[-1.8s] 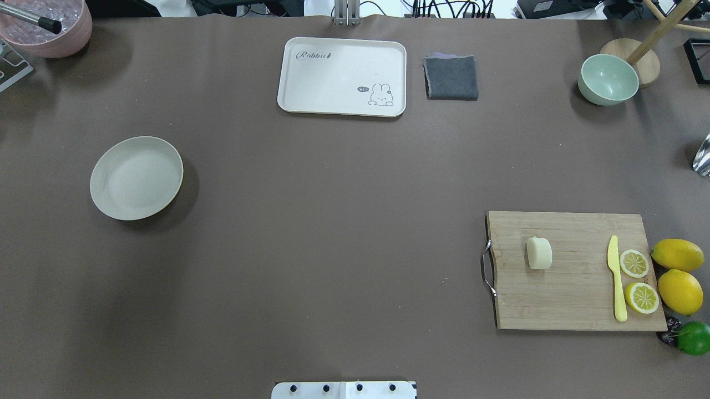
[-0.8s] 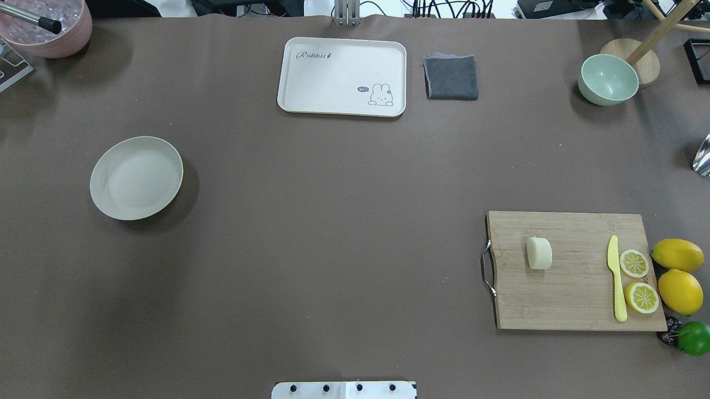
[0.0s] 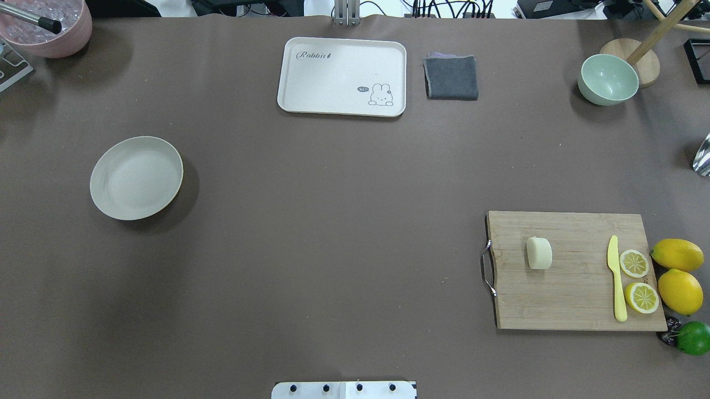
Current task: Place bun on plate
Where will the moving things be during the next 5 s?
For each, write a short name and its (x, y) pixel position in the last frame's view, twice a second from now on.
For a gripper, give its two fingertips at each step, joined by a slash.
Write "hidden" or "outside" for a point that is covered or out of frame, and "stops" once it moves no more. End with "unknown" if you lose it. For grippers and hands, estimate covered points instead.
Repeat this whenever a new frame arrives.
round cream plate: (136, 177) (136, 177) (136, 177) (136, 177) (136, 177) (136, 177) (136, 177) (136, 181) (190, 177) (265, 174) (322, 190)
robot's left gripper: outside outside outside outside/(16, 145) (33, 161)/(68, 164) (72, 168)/(100, 169) (84, 177)/(108, 178) (96, 181)/(102, 182) (117, 170)/(119, 170) (211, 175)/(213, 174) (284, 198)/(286, 198)
robot's right gripper: outside outside outside outside outside outside outside outside (688, 166)/outside (599, 175)/(641, 174) (539, 206)/(583, 204)

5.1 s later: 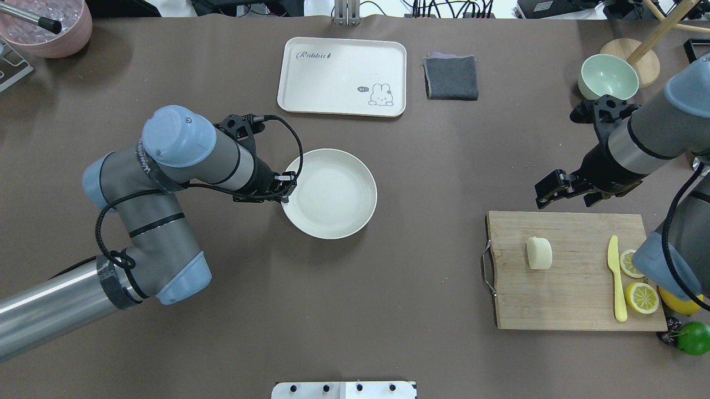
round cream plate: (328, 193) (345, 199) stops
white steamed bun: (539, 253) (539, 253) (539, 253) (539, 253) (539, 253) (539, 253) (528, 248) (502, 237) (404, 212) (378, 211) (357, 212)
robot's left gripper: (290, 200)/(292, 200) (303, 204)/(305, 204) (303, 206)/(310, 205) (297, 197)/(327, 197) (287, 183)/(323, 185) (276, 183)/(313, 180) (274, 181)/(311, 178) (262, 179)/(298, 177) (231, 160)/(267, 157) (139, 139)/(175, 137) (47, 137)/(81, 143)
robot's right gripper: (532, 215)/(576, 212) (525, 234)/(568, 230) (527, 239)/(571, 235) (522, 239)/(564, 237) (522, 247)/(563, 246) (526, 254)/(561, 253) (534, 254)/(544, 253) (490, 234)/(496, 234) (407, 212)/(411, 213) (373, 206)/(378, 206) (363, 212)/(368, 213)

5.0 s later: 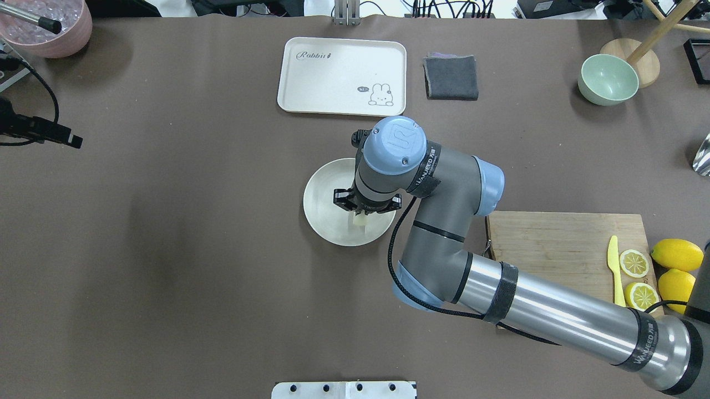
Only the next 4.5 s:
robot's left gripper: (47, 137)/(81, 143) (33, 136)/(67, 142) (24, 133)/(59, 138) outside outside outside outside outside outside outside
robot's right gripper: (363, 212)/(368, 213) (355, 215)/(372, 216) (353, 201)/(392, 204) (472, 159)/(512, 160) (618, 145)/(656, 139) (679, 152)/outside (682, 153)/outside (683, 154)/outside (685, 156)/outside outside

